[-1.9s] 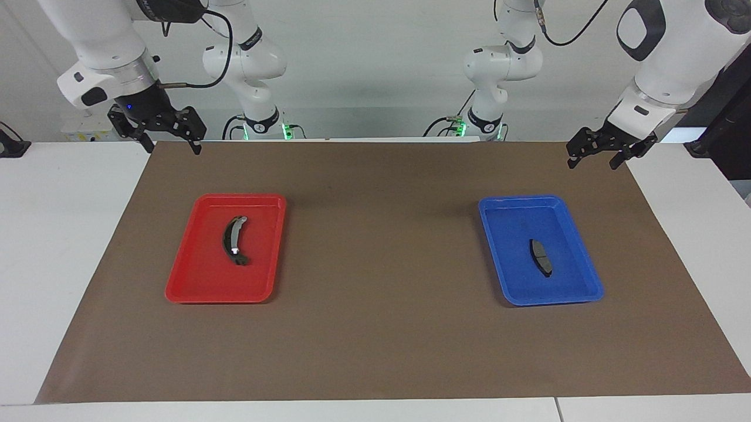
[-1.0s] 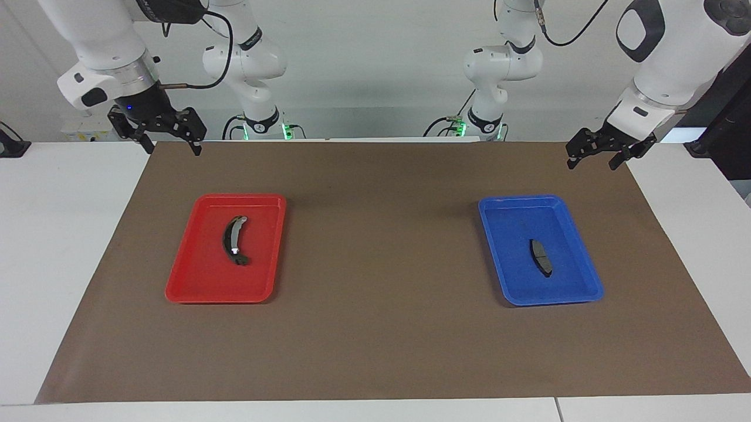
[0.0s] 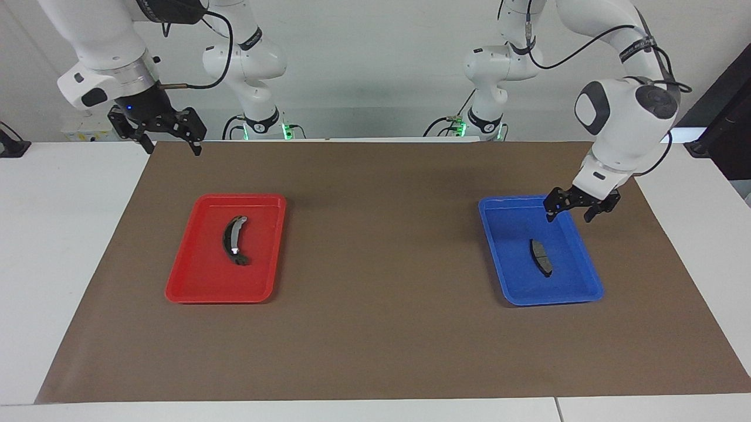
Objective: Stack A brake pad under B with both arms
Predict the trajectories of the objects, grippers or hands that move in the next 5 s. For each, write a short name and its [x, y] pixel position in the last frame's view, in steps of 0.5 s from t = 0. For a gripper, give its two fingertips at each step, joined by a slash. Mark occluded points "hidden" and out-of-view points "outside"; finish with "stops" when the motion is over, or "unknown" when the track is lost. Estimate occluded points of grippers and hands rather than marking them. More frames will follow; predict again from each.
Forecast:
small dark brake pad: [541, 258] [541, 258] [541, 258] [541, 258] [542, 255] [527, 251] [455, 248] [402, 251] [394, 254] stops
robot's left gripper: [553, 219]/[588, 218] [537, 248]/[568, 248] [523, 253]/[554, 253] [526, 255]/[555, 253] [536, 257]/[548, 256] [524, 248]/[538, 247] [447, 245]/[461, 244] [391, 248]/[404, 248] [382, 250]/[403, 251] [410, 247]/[443, 246] [511, 236]/[546, 235]
robot's right gripper: [151, 150]/[195, 152] [151, 150]/[195, 152] [151, 150]/[195, 152] [151, 150]/[195, 152] [151, 150]/[195, 152] [151, 150]/[195, 152] [150, 150]/[194, 152] [144, 154]/[187, 157] [144, 168]/[186, 170] [164, 206]/[204, 204] [195, 238]/[231, 234]

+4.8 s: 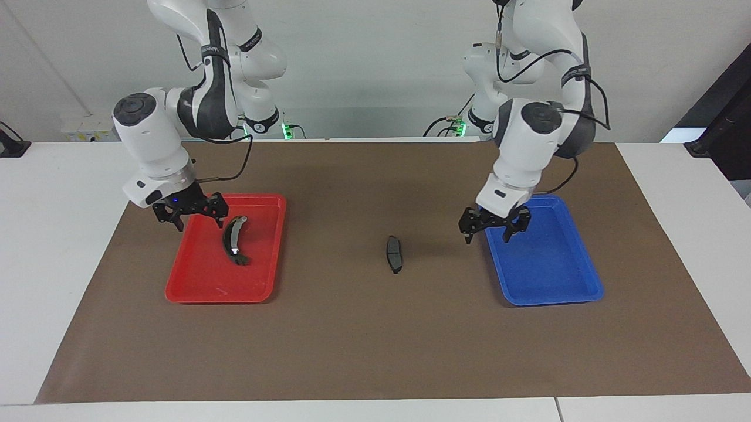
curved black and silver brake pad: [236, 240] [236, 240] [236, 240] [236, 240] [237, 239] [253, 238] [309, 238] [355, 239] [384, 239] [391, 240] [390, 243]
robot's left gripper: [468, 241]/[503, 240] [552, 220]/[589, 219] [565, 202]/[603, 201] [572, 185]/[611, 184] [572, 176]/[611, 174] stops
robot's right gripper: [181, 228]/[218, 226] [204, 245]/[238, 240] [211, 247]/[243, 240] [220, 246]/[245, 240] [225, 246]/[240, 243] [242, 242]/[258, 241] [294, 239]/[310, 238] [343, 244]/[358, 242] [370, 243]/[384, 240] [376, 245]/[391, 243] [375, 249]/[390, 247]

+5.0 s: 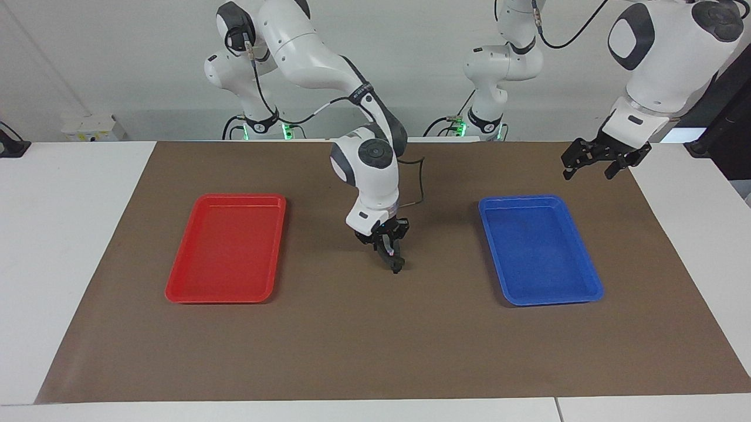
robot's right gripper: [375, 249]/[390, 247] [376, 250]/[390, 248] [376, 252]/[390, 250] [374, 251]/[394, 249] [369, 249]/[401, 246] [337, 244]/[373, 244] [243, 227]/[283, 232] [170, 185]/[213, 192] [138, 150]/[182, 157] [150, 145]/[193, 149] [148, 146]/[192, 149]

